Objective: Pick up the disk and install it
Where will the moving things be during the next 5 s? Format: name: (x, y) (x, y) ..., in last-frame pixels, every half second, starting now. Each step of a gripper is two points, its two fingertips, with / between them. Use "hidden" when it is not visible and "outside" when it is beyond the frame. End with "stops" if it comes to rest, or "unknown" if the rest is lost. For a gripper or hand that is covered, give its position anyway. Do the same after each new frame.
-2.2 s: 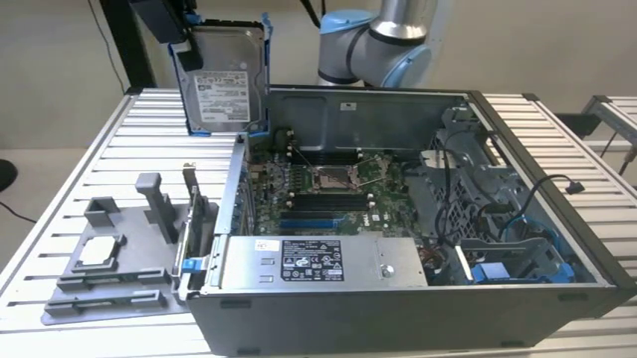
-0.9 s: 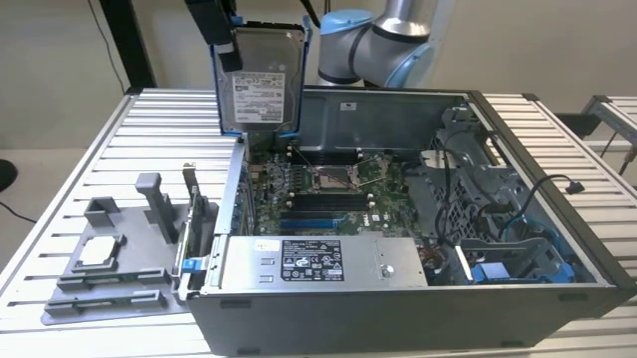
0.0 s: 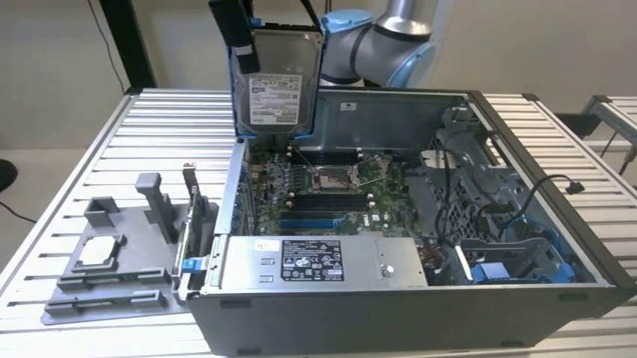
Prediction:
hard drive in blue caddy: (277, 84) (289, 84) (302, 85) (315, 86) (327, 87) (342, 87) (352, 87) (353, 87) (355, 88) stops
black robot gripper: (250, 73)/(251, 67) (264, 74)/(264, 68) (278, 75)/(278, 69) (292, 76)/(292, 70) (306, 78)/(306, 72) (320, 78)/(320, 72) (331, 79)/(330, 73) (331, 79)/(330, 73) (333, 79)/(332, 73) stops

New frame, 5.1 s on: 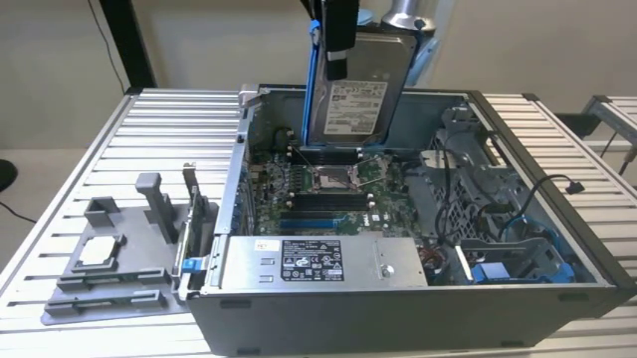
hard drive in blue caddy: (359, 88) (364, 82) (368, 78) (371, 76) (380, 75) (386, 76) (392, 77) (404, 81) (416, 85) (427, 89) (440, 93)
black robot gripper: (337, 79)/(336, 73) (341, 73)/(340, 67) (345, 69)/(343, 63) (348, 66)/(347, 60) (356, 64)/(355, 58) (363, 65)/(361, 59) (371, 67)/(369, 61) (382, 71)/(380, 65) (394, 75)/(392, 69) (406, 79)/(403, 72) (420, 84)/(417, 77)

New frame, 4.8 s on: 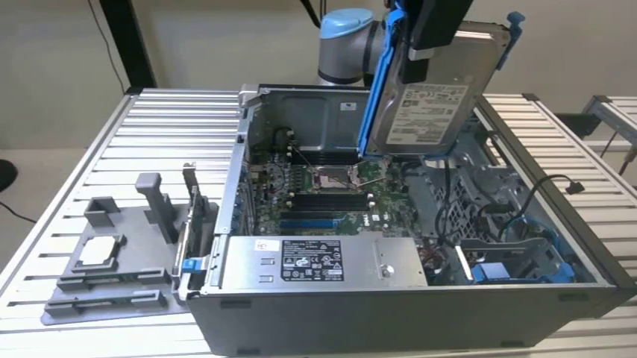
hard drive in blue caddy: (434, 92) (450, 96) (466, 101) (483, 106) (500, 111) (520, 117) (540, 123) (559, 129) (572, 135) (585, 142) (598, 148)
black robot gripper: (413, 82)/(410, 75) (430, 87)/(427, 80) (448, 93)/(443, 85) (465, 98)/(460, 90) (483, 104)/(477, 96) (505, 110)/(498, 102) (526, 117)/(519, 108) (547, 124)/(539, 115) (564, 131)/(555, 122) (582, 139)/(572, 129) (599, 146)/(589, 136)

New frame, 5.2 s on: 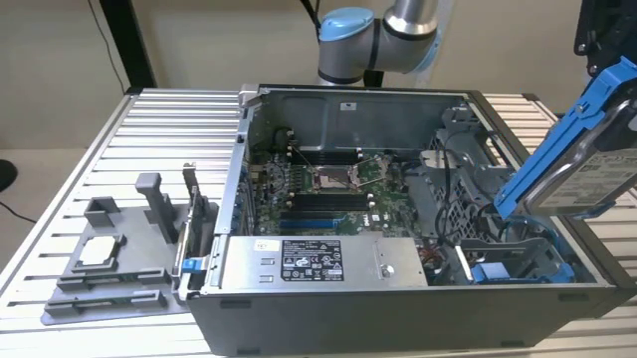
hard drive in blue caddy: (603, 151) (604, 152) (604, 152) (604, 152) (603, 155) (601, 159) (596, 166) (590, 174) (584, 180) stops
black robot gripper: (606, 149)/(595, 139) (607, 150)/(596, 140) (607, 151)/(596, 141) (607, 151)/(596, 141) (606, 154)/(595, 144) (603, 158)/(592, 148) (598, 165)/(588, 155) (592, 172)/(582, 162) (586, 178)/(576, 168) stops

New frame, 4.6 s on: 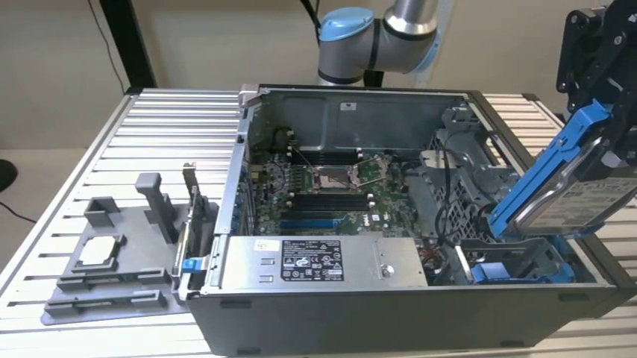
hard drive in blue caddy: (583, 181) (582, 183) (579, 185) (575, 189) (571, 193) (566, 196) (562, 200) (558, 204) (554, 207) (550, 210) (547, 213)
black robot gripper: (585, 179)/(575, 169) (583, 181)/(573, 171) (580, 184)/(571, 174) (576, 187)/(566, 177) (571, 191)/(562, 181) (566, 195)/(557, 185) (561, 200)/(552, 190) (557, 204)/(548, 194) (553, 208)/(544, 198) (548, 212)/(539, 202) (545, 215)/(536, 205)

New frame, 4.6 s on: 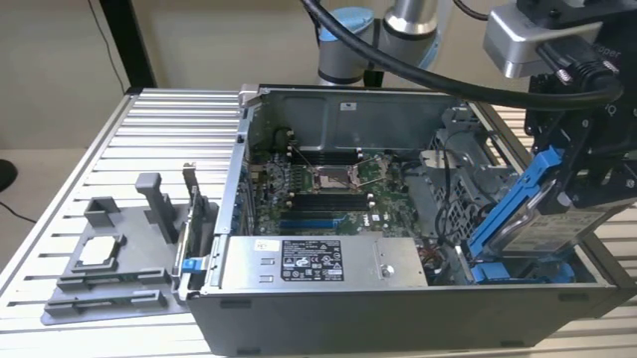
hard drive in blue caddy: (549, 211) (546, 214) (543, 217) (540, 220) (538, 223) (535, 226) (532, 230) (529, 234) (528, 236) stops
black robot gripper: (547, 213)/(538, 203) (544, 216)/(535, 206) (541, 219)/(532, 209) (537, 222)/(529, 212) (533, 226)/(526, 216) (529, 229)/(521, 219) (526, 233)/(518, 223) (523, 237)/(515, 227) stops

